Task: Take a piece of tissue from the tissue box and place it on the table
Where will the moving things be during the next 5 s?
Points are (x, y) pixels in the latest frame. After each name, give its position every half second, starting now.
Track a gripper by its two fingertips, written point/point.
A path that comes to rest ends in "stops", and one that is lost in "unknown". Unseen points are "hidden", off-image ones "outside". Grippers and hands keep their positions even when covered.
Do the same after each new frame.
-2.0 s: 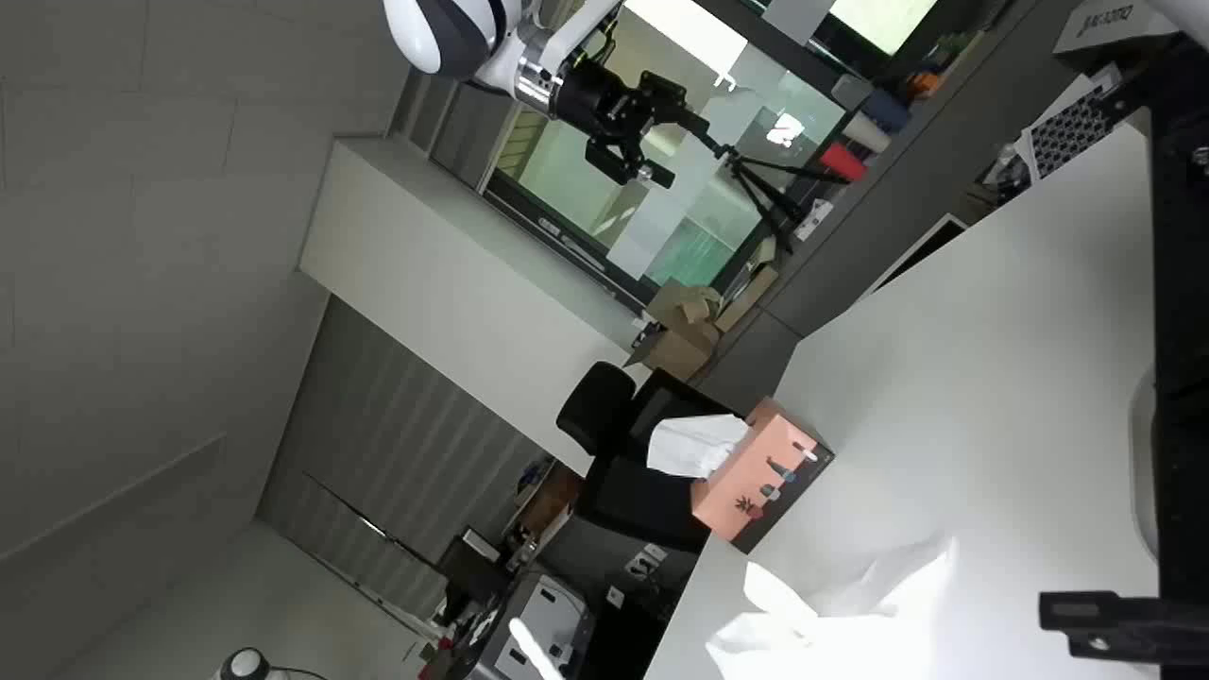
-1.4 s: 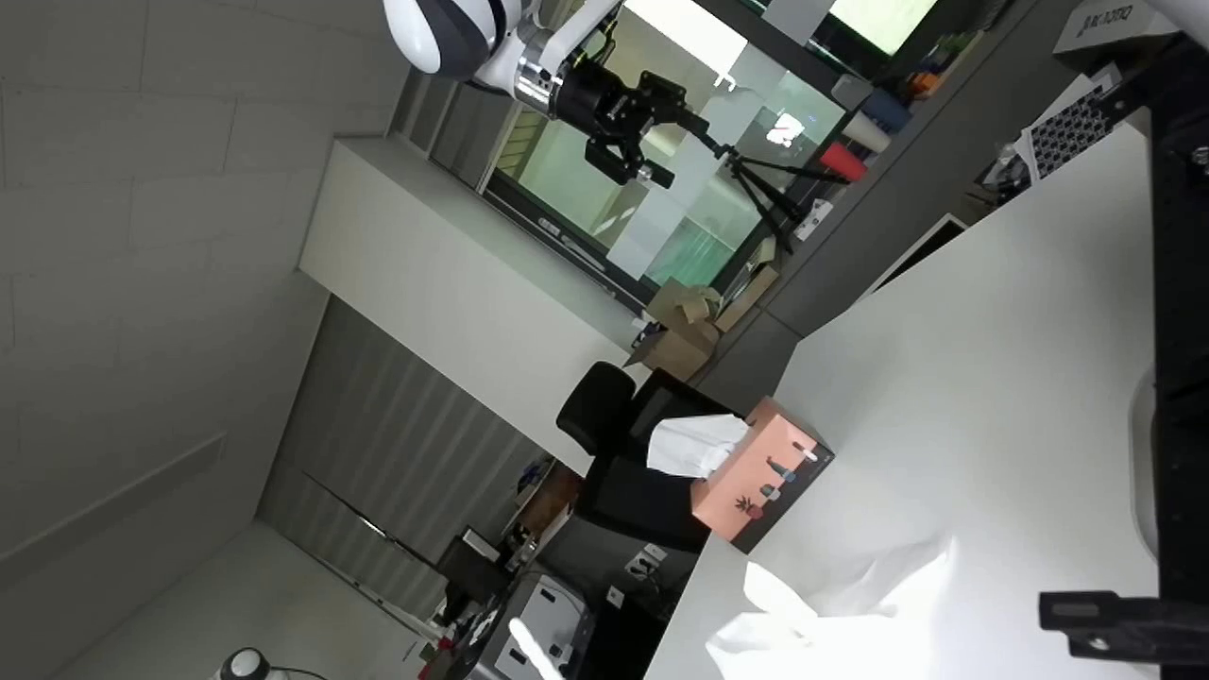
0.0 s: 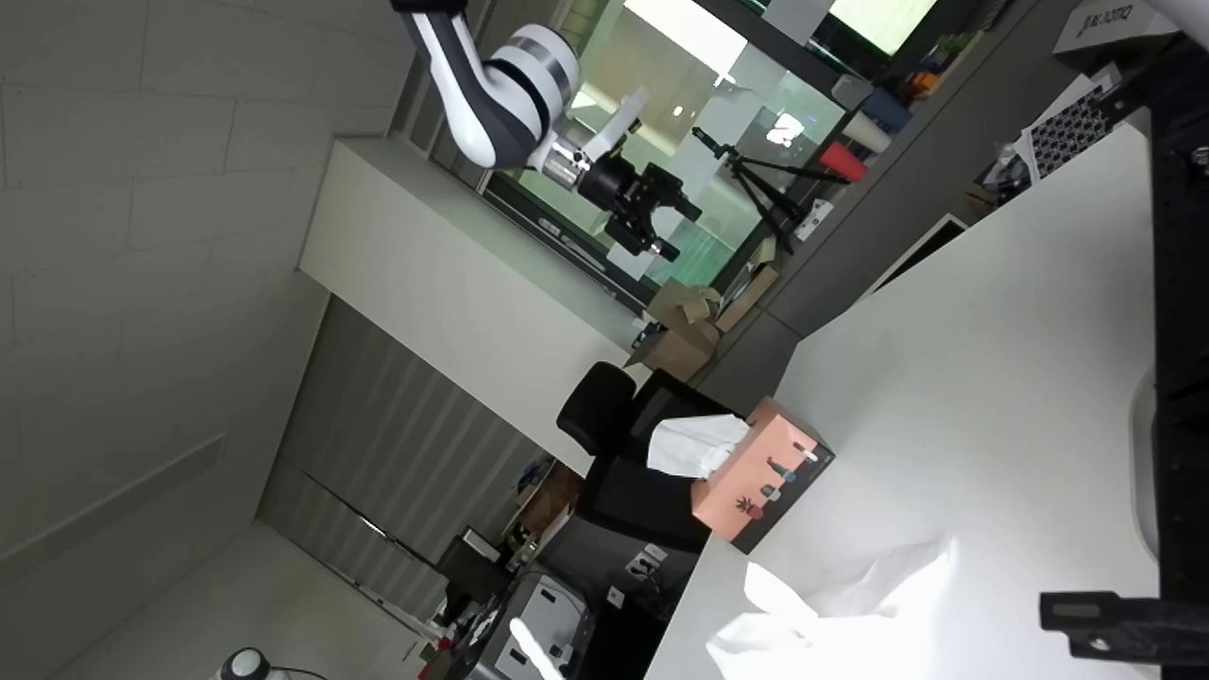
black two-finger gripper: (676, 257)/(701, 215) (682, 297)/(701, 264) (688, 321)/(707, 295) (688, 321)/(707, 295) (689, 324)/(708, 297) (694, 341)/(707, 318) (689, 367)/(695, 352) (680, 392)/(683, 380) (672, 415)/(675, 402) (665, 439)/(667, 424) (669, 446)/(669, 431)

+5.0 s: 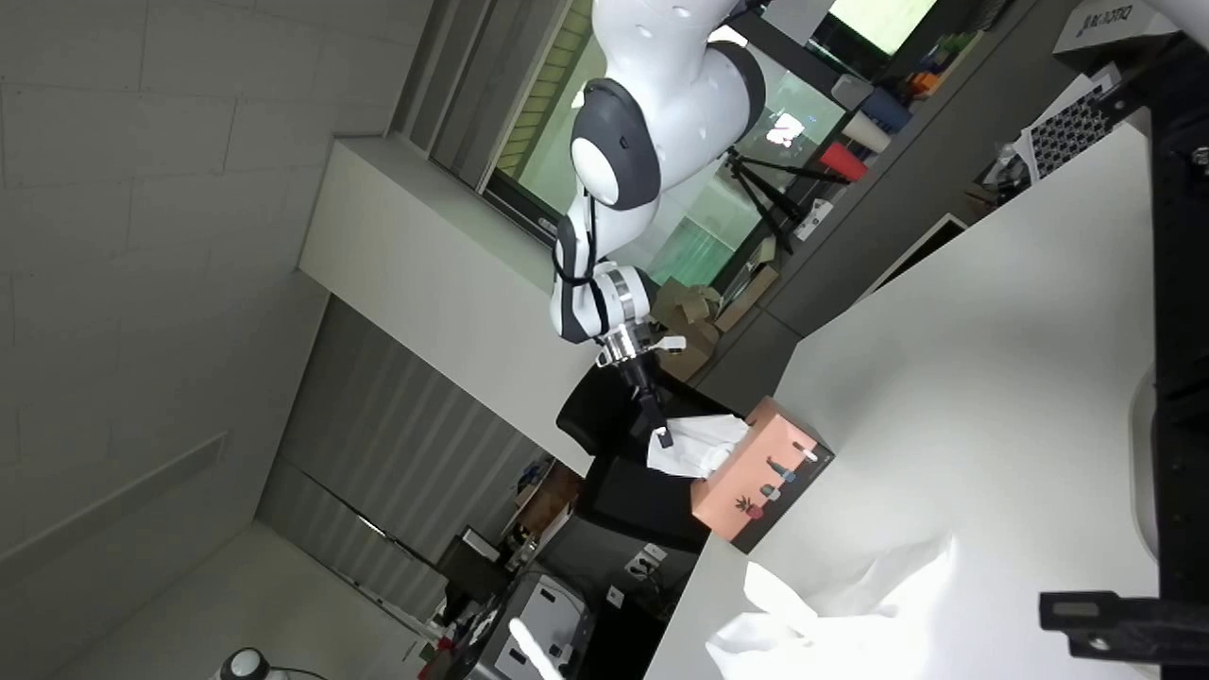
white tissue sheet: (695, 446) (695, 446) (693, 440) (678, 430) (649, 421) (631, 434) (635, 457) (658, 453) (680, 449) (679, 453) (691, 468)
black two-finger gripper: (669, 446)/(669, 431) (671, 440)/(669, 436) (667, 428)/(665, 424) (638, 412)/(636, 409) (603, 409)/(601, 405) (591, 430)/(589, 426) (588, 439)/(585, 436) (603, 424)/(600, 423) (622, 418)/(618, 418) (623, 420)/(619, 420) (636, 431)/(632, 431)

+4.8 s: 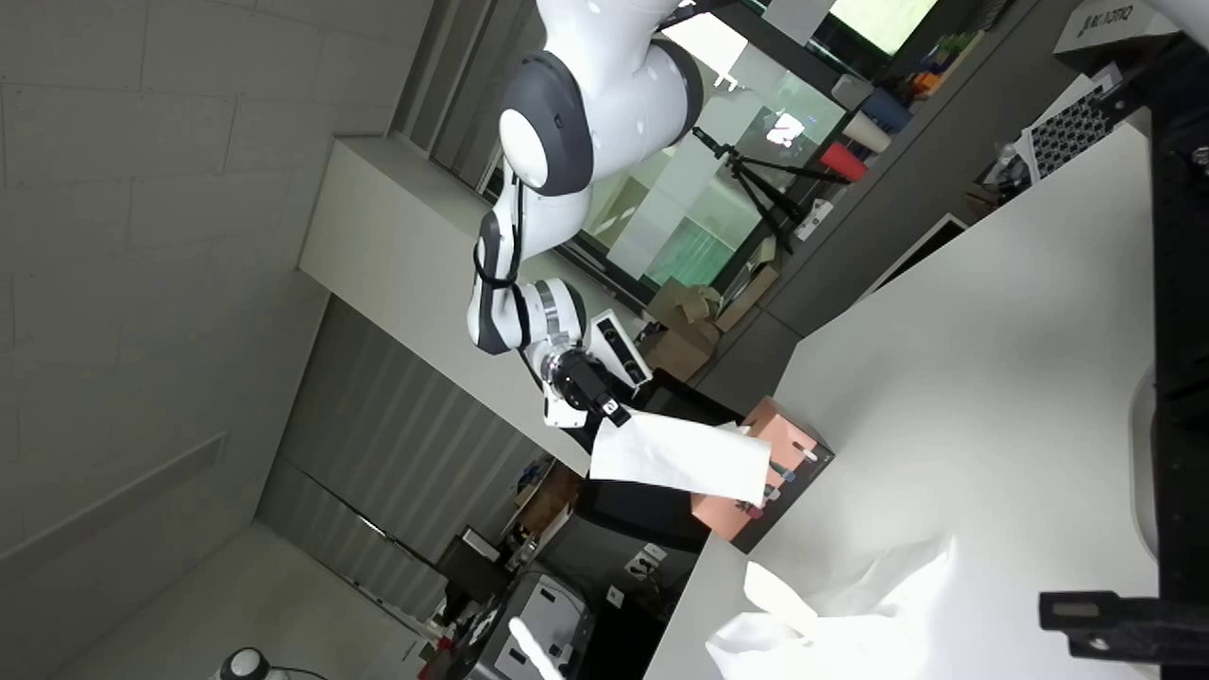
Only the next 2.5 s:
white tissue sheet: (678, 455) (711, 488) (747, 550) (804, 602) (829, 618) (843, 623)
black two-finger gripper: (623, 421)/(620, 421) (655, 446)/(651, 446) (687, 510)/(683, 508) (744, 567)/(740, 565) (774, 583)/(769, 582) (792, 587)/(786, 587)

